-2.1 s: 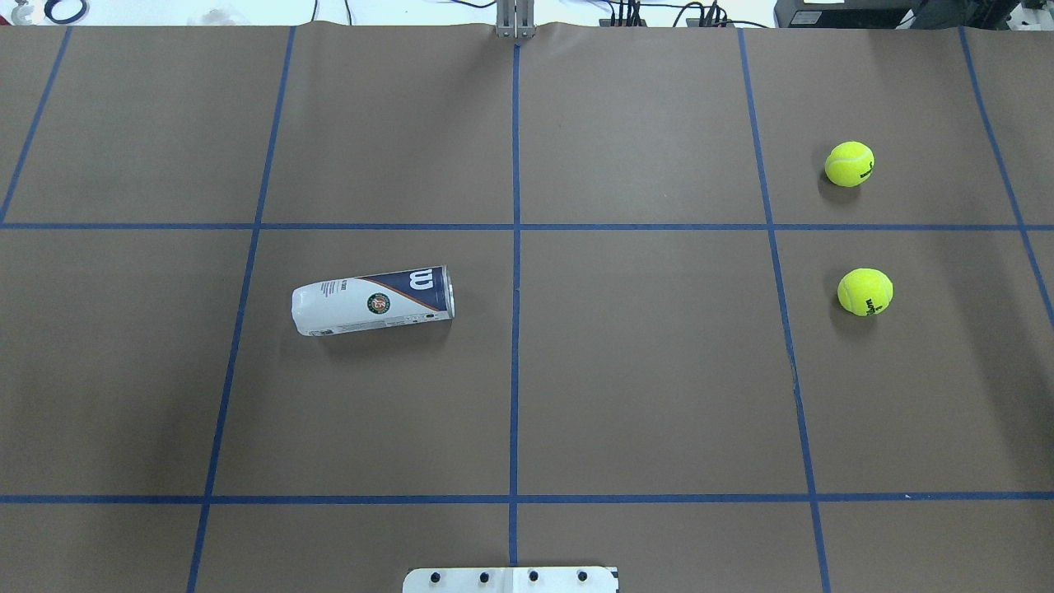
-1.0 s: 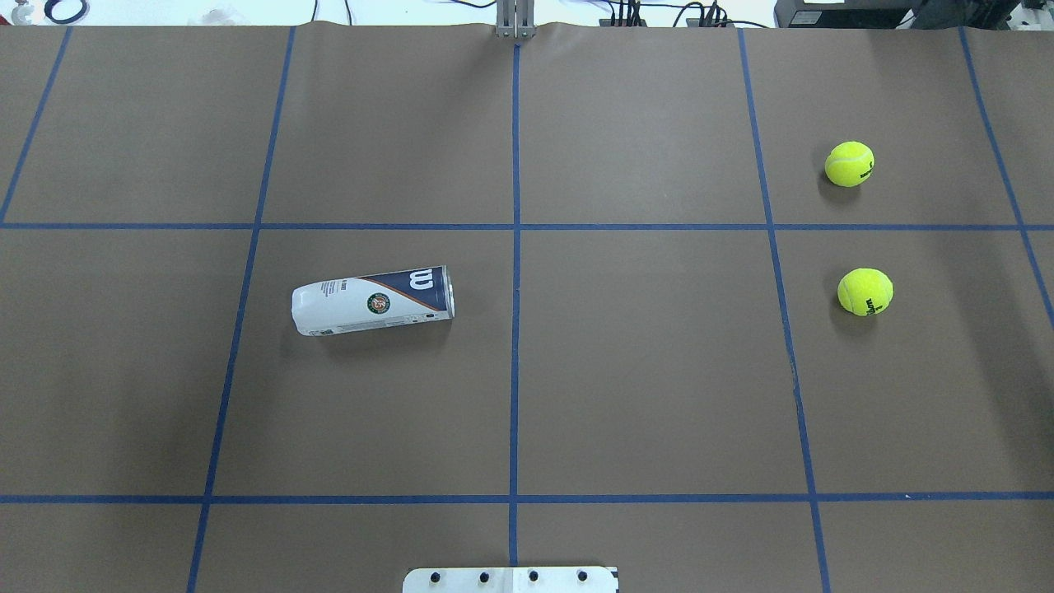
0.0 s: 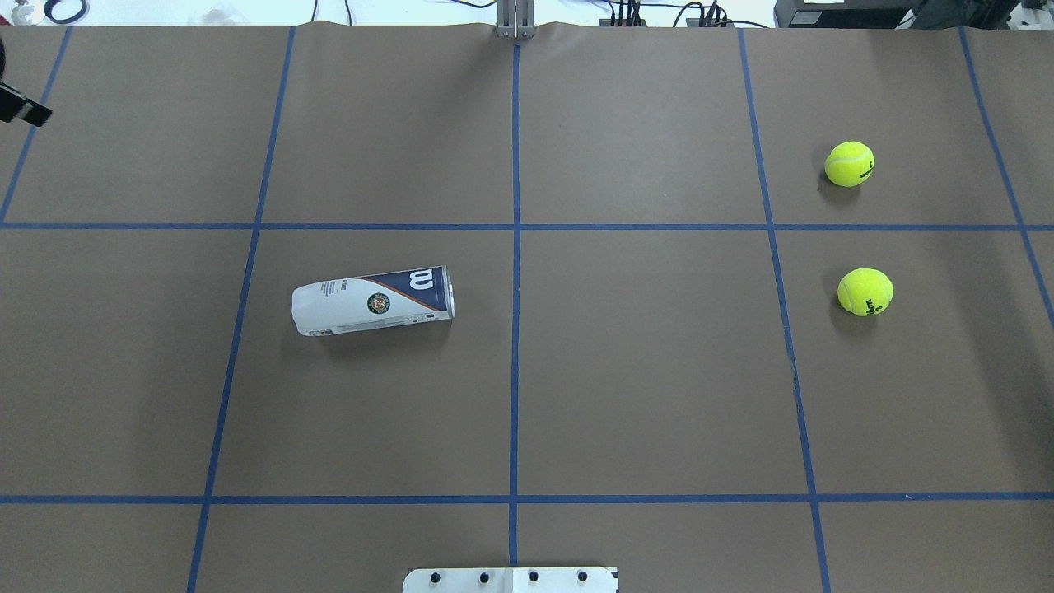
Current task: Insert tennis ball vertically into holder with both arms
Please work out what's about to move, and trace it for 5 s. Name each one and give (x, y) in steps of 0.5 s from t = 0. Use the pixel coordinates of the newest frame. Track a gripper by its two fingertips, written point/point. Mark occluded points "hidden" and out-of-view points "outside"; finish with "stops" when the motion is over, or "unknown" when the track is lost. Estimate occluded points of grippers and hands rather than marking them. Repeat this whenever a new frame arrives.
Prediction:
robot's left gripper: (3, 76)/(52, 122) (242, 147)/(269, 202) (371, 198)/(392, 258) (426, 222)/(441, 282) (440, 238)/(450, 297) (447, 243)/(454, 302) (443, 252)/(450, 310) (442, 262)/(448, 319) (442, 266)/(448, 323) (447, 270)/(452, 326) (448, 273)/(452, 325)

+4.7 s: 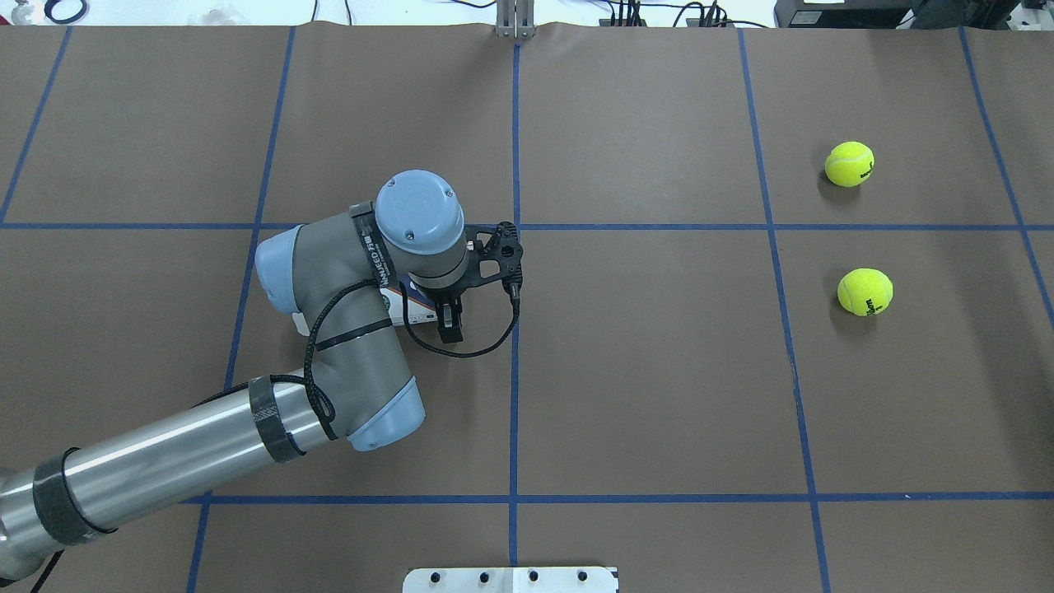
white tennis ball can: (374, 301) (377, 299) (403, 285) (483, 249) (519, 222) (487, 219) (477, 223) (472, 230) (474, 237) stops
robot's left gripper: (448, 271)/(453, 327) (448, 272)/(453, 320) (478, 241)/(488, 292) (546, 185)/(577, 234) (547, 130)/(588, 179) (481, 139)/(517, 185) (471, 151)/(507, 194) (466, 162)/(501, 205) (470, 170)/(505, 212) (472, 179)/(506, 220) (469, 178)/(507, 223)

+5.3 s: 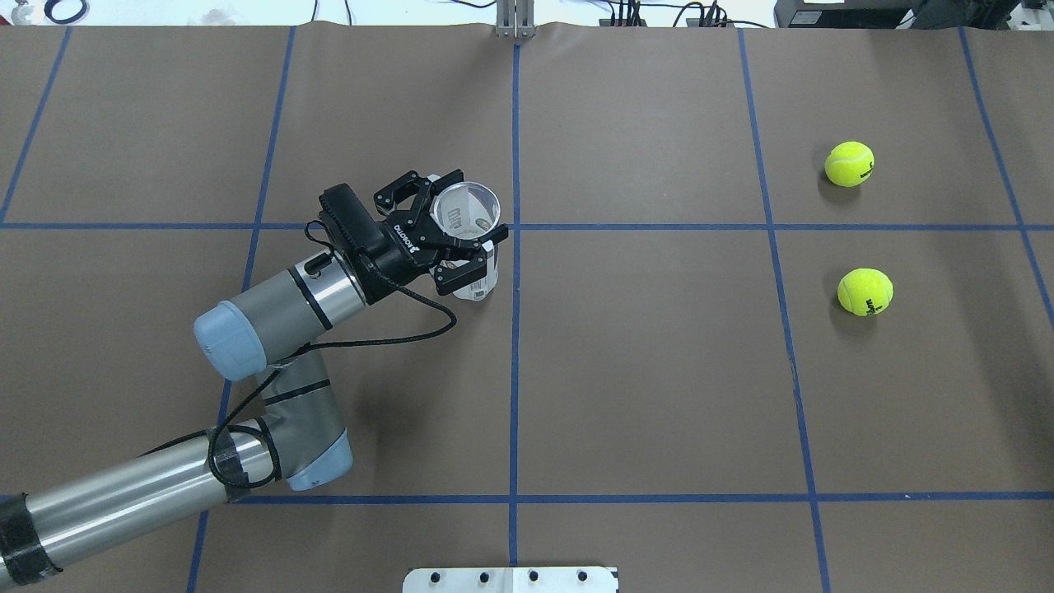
robot's left gripper: (464, 176)/(506, 226) (466, 170)/(509, 221) (465, 144)/(510, 196) (464, 90)/(518, 146) (404, 91)/(457, 140) (328, 142)/(367, 178) (287, 191)/(323, 227) (307, 226)/(341, 263) (355, 245)/(390, 288) (381, 227)/(422, 270) (385, 226)/(426, 268)
robot's right gripper: outside outside outside outside outside outside outside (951, 245)/(1011, 248) (893, 261)/(953, 263) (863, 275)/(922, 274) (847, 290)/(905, 286)

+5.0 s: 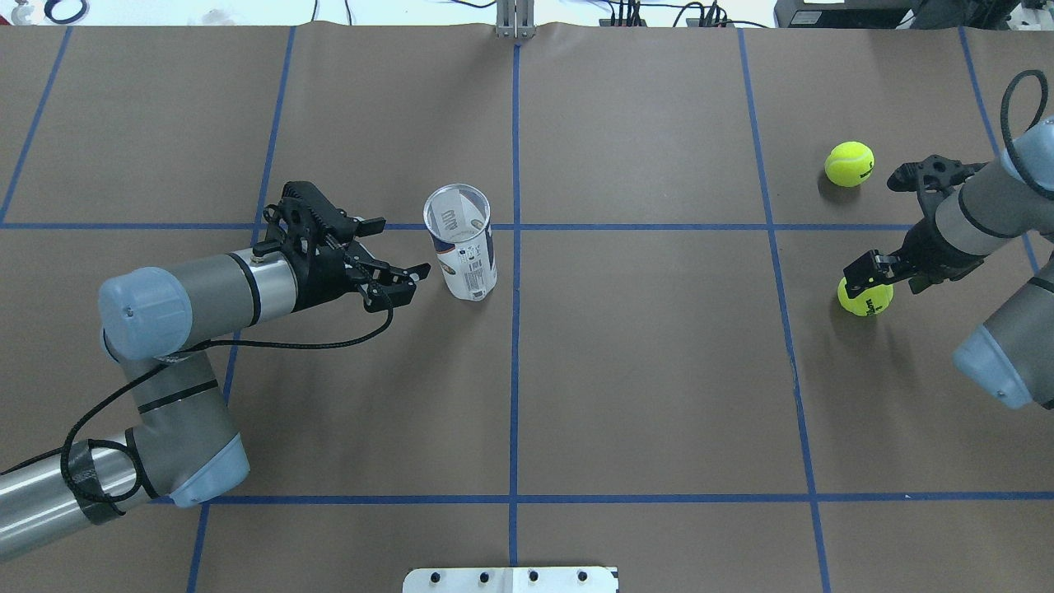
yellow tennis ball: (865, 292) (865, 292) (864, 292) (860, 290) (846, 255) (844, 236) (844, 221) (840, 203) (825, 182) (814, 173) (805, 166)
robot's left gripper: (385, 226)/(426, 268) (384, 228)/(424, 269) (383, 228)/(424, 269) (386, 227)/(426, 268) (395, 224)/(436, 264) (404, 230)/(446, 270) (405, 240)/(446, 281) (424, 262)/(464, 304) (437, 254)/(480, 294) stops
robot's right gripper: (847, 290)/(905, 286) (838, 291)/(895, 285) (831, 294)/(887, 288) (832, 293)/(872, 288) (817, 261)/(857, 255) (806, 225)/(846, 221) (808, 218)/(848, 215) (808, 206)/(849, 204) (791, 184)/(833, 183) (781, 174)/(822, 174) (774, 169)/(815, 169)

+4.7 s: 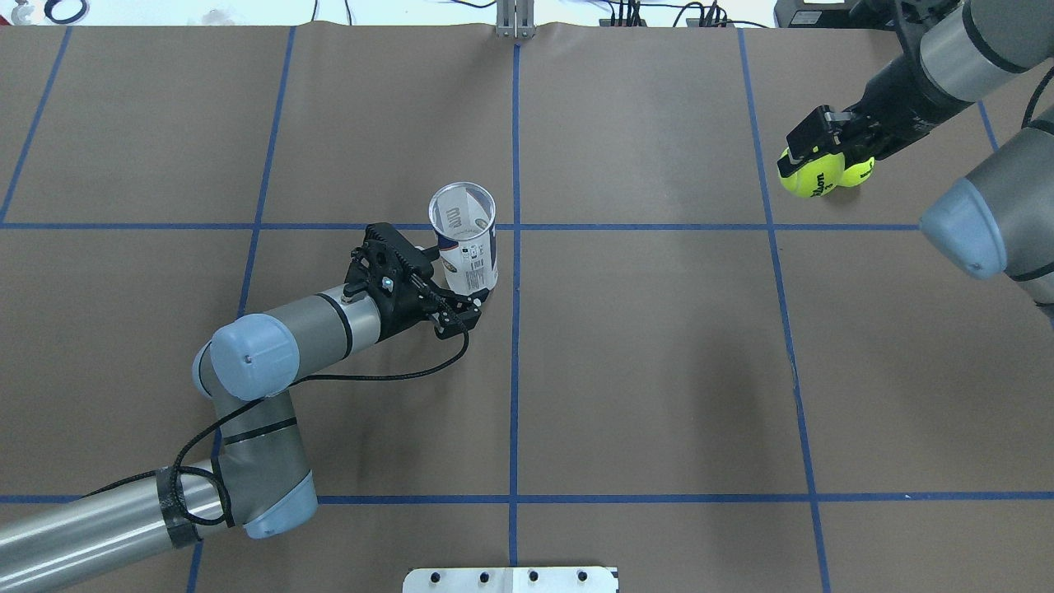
yellow tennis ball: (810, 171) (798, 162) (775, 156) (720, 152) (671, 155) (621, 161) (576, 169) (543, 169) (503, 164) (476, 162) (471, 169)
robot's left gripper: (441, 252)/(484, 292) (438, 249)/(481, 288) (449, 240)/(493, 277) (450, 237)/(494, 275) (446, 237)/(491, 274) (445, 237)/(490, 274) (452, 235)/(497, 272) stops
robot's right gripper: (778, 172)/(819, 171) (767, 163)/(809, 163) (742, 158)/(787, 159) (688, 151)/(734, 156) (634, 161)/(683, 168) (586, 160)/(638, 168) (544, 169)/(597, 176) (507, 171)/(562, 178) (468, 166)/(523, 173) (440, 163)/(495, 170) (437, 171)/(491, 178)

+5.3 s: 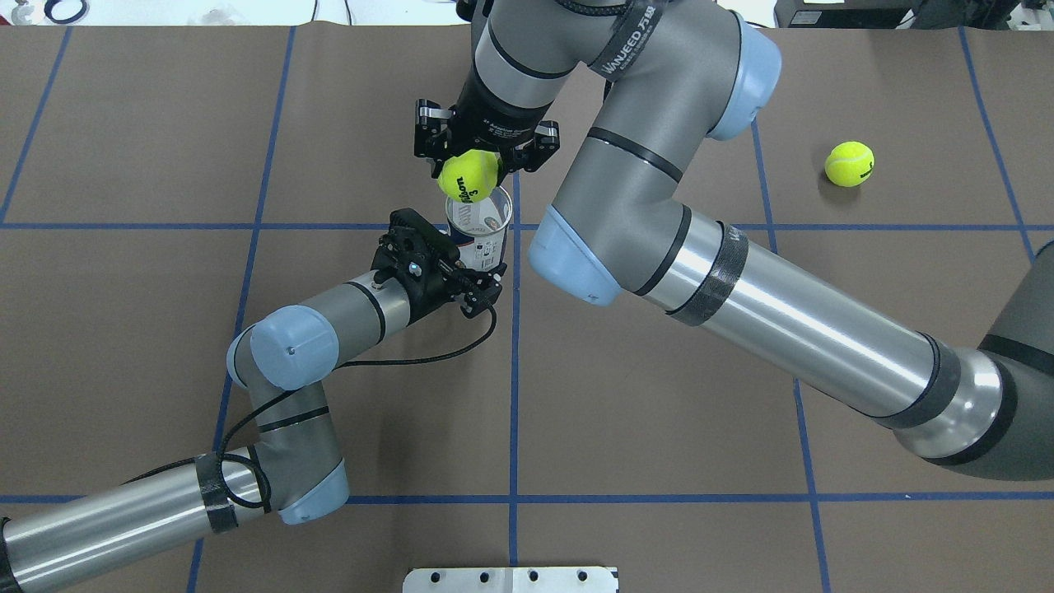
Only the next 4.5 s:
yellow tennis ball: (468, 173) (473, 176) (477, 182) (474, 233) (474, 264) stops
robot's right gripper: (439, 174)/(492, 180) (442, 177)/(495, 183) (448, 180)/(500, 187) (437, 184)/(509, 192) (434, 183)/(508, 192) (453, 172)/(525, 181) (568, 116)/(634, 123) (723, 89)/(785, 83) (843, 98)/(898, 82) (833, 144)/(882, 127)

